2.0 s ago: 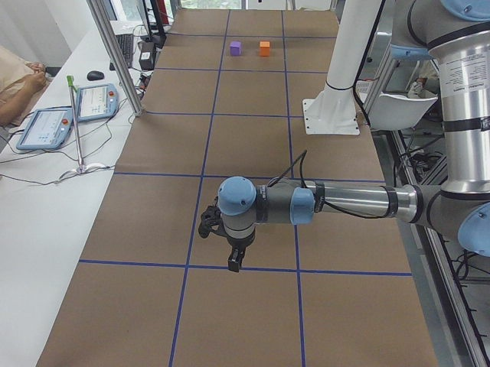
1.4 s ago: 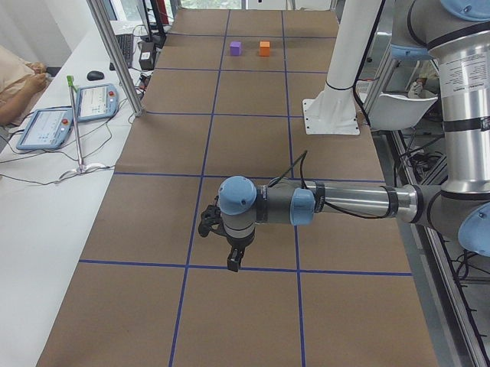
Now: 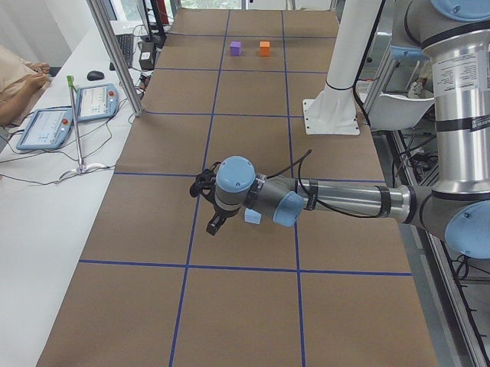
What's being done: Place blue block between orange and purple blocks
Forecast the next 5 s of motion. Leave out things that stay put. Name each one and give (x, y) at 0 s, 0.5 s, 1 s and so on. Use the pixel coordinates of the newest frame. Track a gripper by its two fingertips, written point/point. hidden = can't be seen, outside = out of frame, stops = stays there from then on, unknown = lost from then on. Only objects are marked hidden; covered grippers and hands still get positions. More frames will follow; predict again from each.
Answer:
light blue block: (253, 214) (253, 214) (253, 214) (253, 214) (252, 211) (250, 195) (244, 160) (238, 125) (239, 112) (241, 109) (243, 111)
robot's left gripper: (215, 229)/(231, 208) (235, 221)/(244, 199) (246, 217)/(252, 197) (250, 224)/(255, 205) (251, 223)/(255, 210) (248, 205)/(253, 193) (236, 163)/(239, 153) (236, 127)/(238, 119) (237, 116)/(239, 109) (241, 115)/(242, 108) (238, 112)/(240, 101)

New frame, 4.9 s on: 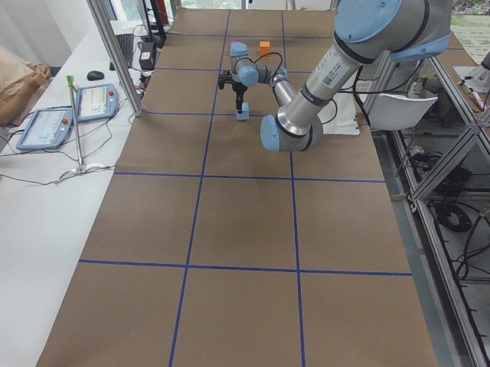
light blue block: (243, 111) (243, 111) (243, 111) (243, 111) (243, 111) (243, 111) (243, 111) (243, 111) (240, 107) (232, 97) (226, 58)
robot's left gripper: (239, 114)/(241, 103) (229, 103)/(233, 92) (224, 118)/(228, 106) (210, 157)/(217, 143) (198, 218)/(210, 198) (207, 269)/(220, 242) (212, 269)/(224, 241) stops
robot's right gripper: (248, 7)/(244, 1) (240, 7)/(237, 2) (231, 22)/(230, 18) (231, 53)/(231, 47) (235, 78)/(236, 70) (236, 97)/(238, 88) (240, 112)/(241, 101) (245, 116)/(244, 105) (244, 116)/(243, 107) (235, 102)/(235, 96) (227, 64)/(227, 59)

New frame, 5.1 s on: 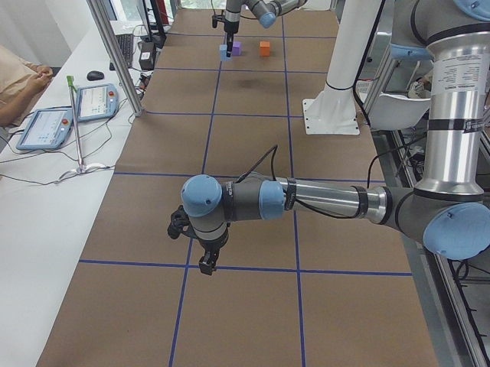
light blue block: (225, 53) (234, 35) (241, 33) (246, 42) (250, 44) (250, 46) (251, 48) stops
robot's right gripper: (227, 59)/(227, 54) (236, 35)/(236, 31) (241, 39)/(243, 35) (247, 48)/(248, 44) (249, 50)/(251, 46) (252, 55)/(253, 50) (252, 55)/(253, 51) (252, 55)/(253, 49) (247, 41)/(247, 35) (246, 21)/(244, 14) (249, 12)/(247, 5)

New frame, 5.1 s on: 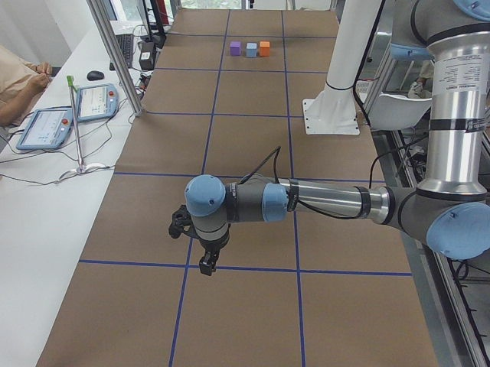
robot's left gripper: (212, 269)/(224, 242) (216, 273)/(227, 245) (220, 275)/(230, 247) (219, 275)/(230, 247) (220, 275)/(231, 248) (220, 276)/(231, 248) (221, 276)/(231, 248) (220, 275)/(231, 247) (219, 275)/(230, 247) (220, 276)/(231, 248) (222, 278)/(233, 250)

